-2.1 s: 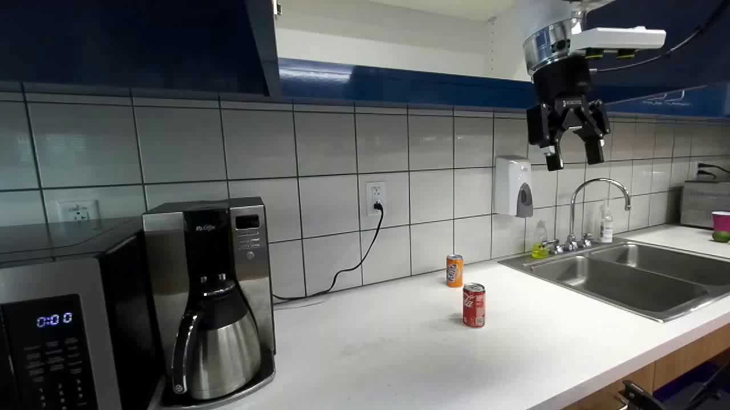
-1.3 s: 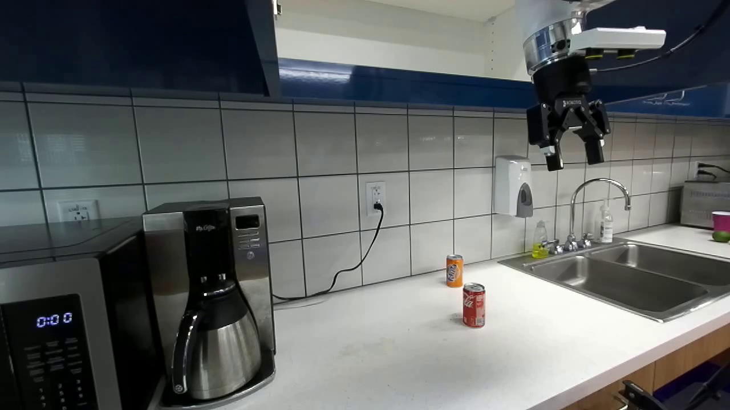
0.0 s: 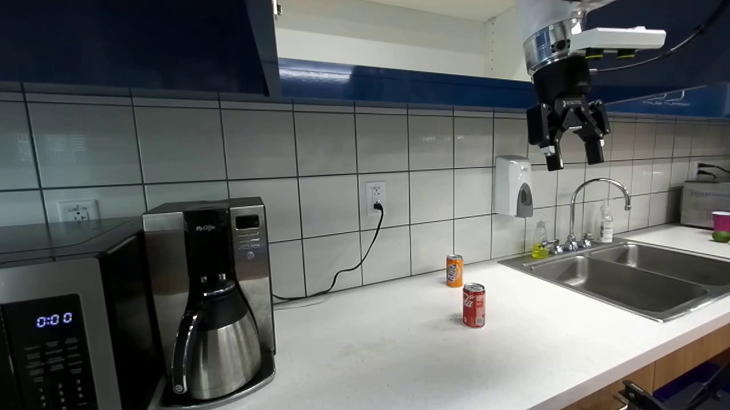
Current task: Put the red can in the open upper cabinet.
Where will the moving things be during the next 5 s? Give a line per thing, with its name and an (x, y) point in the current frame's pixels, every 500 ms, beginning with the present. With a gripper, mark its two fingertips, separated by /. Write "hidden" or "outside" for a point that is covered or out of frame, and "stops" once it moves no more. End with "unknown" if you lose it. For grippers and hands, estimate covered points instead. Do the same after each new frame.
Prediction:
gripper: (593, 163)/(559, 170) (592, 164)/(557, 171) (586, 182)/(552, 189) (568, 206)/(536, 215) (551, 231)/(520, 241) (547, 265)/(518, 277) (544, 288)/(517, 302) (531, 298)/(505, 312) (510, 292)/(485, 306) (498, 294)/(474, 309) (490, 295)/(465, 310)

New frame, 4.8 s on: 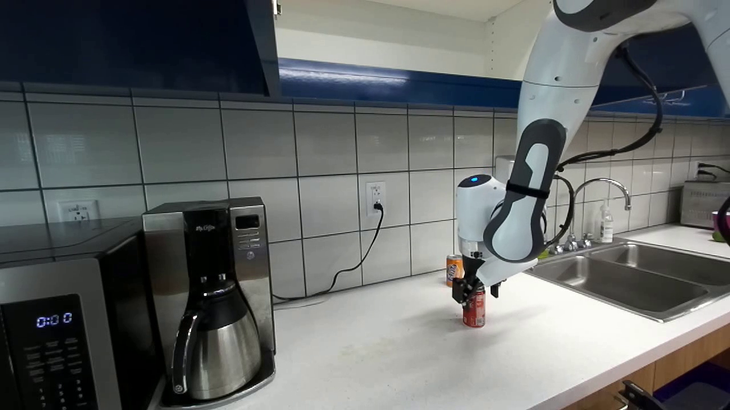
red soda can: (473, 305) (473, 305) (473, 305) (473, 305) (473, 304) (473, 301) (475, 292) (479, 275) (483, 256) (487, 229) (490, 201)
gripper: (493, 296)/(468, 310) (488, 295)/(464, 309) (489, 294)/(464, 308) (484, 299)/(467, 309) (483, 299)/(466, 309) (483, 299)/(466, 309) (484, 290)/(466, 300) (488, 275)/(469, 284) (493, 251)/(474, 261) (499, 226)/(479, 236) (502, 199)/(481, 208)

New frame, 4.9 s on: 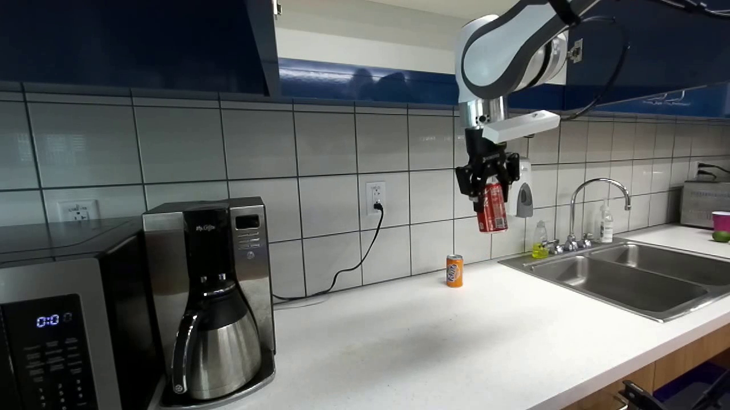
red soda can: (490, 205) (488, 177) (479, 143) (476, 107) (472, 76) (466, 55) (460, 40) (456, 29) (447, 29) (440, 34) (436, 43)
gripper: (501, 203)/(481, 211) (500, 175)/(478, 183) (492, 143)/(470, 150) (488, 108)/(465, 114) (485, 76)/(461, 81) (479, 54)/(455, 58) (473, 40)/(449, 43) (469, 28)/(444, 30) (459, 27)/(435, 29) (452, 34)/(429, 36) (449, 46)/(426, 48)

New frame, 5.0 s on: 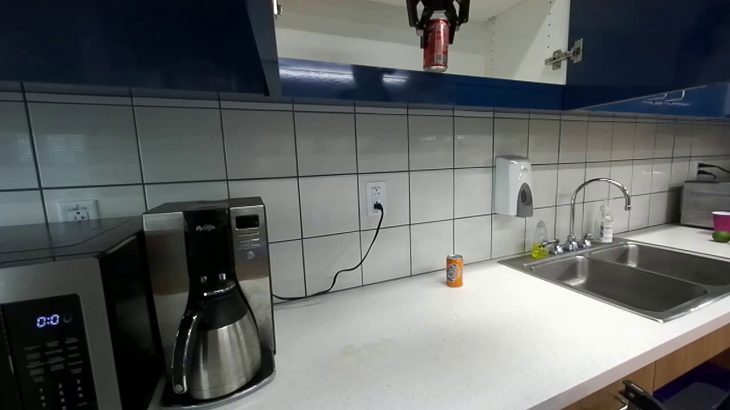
gripper: (449, 46)/(426, 48) (448, 48)/(425, 50) (448, 49)/(426, 51) (447, 49)/(424, 52) (445, 45)/(422, 47) (444, 48)/(421, 50) (442, 51)/(419, 53) (444, 49)/(416, 52) (446, 47)/(413, 49) (445, 44)/(413, 46) (446, 38)/(413, 40)

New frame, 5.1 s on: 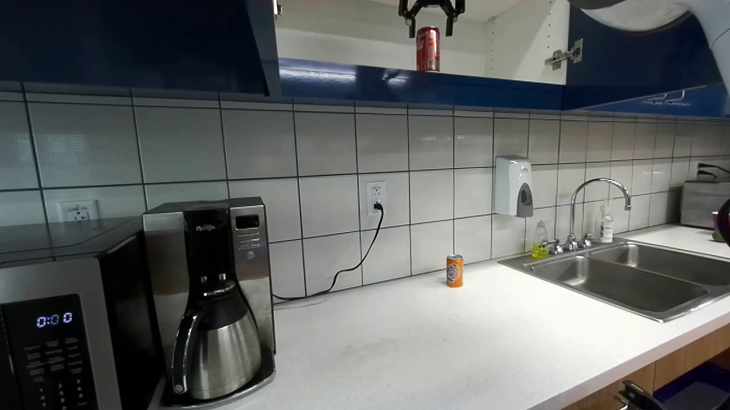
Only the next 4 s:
gripper: (447, 35)/(414, 37) (453, 28)/(419, 29) (458, 19)/(424, 20) (463, 4)/(428, 4) outside (488, 4)/(452, 3) (511, 41)/(475, 42) (530, 81)/(495, 86) (535, 87)/(500, 93)

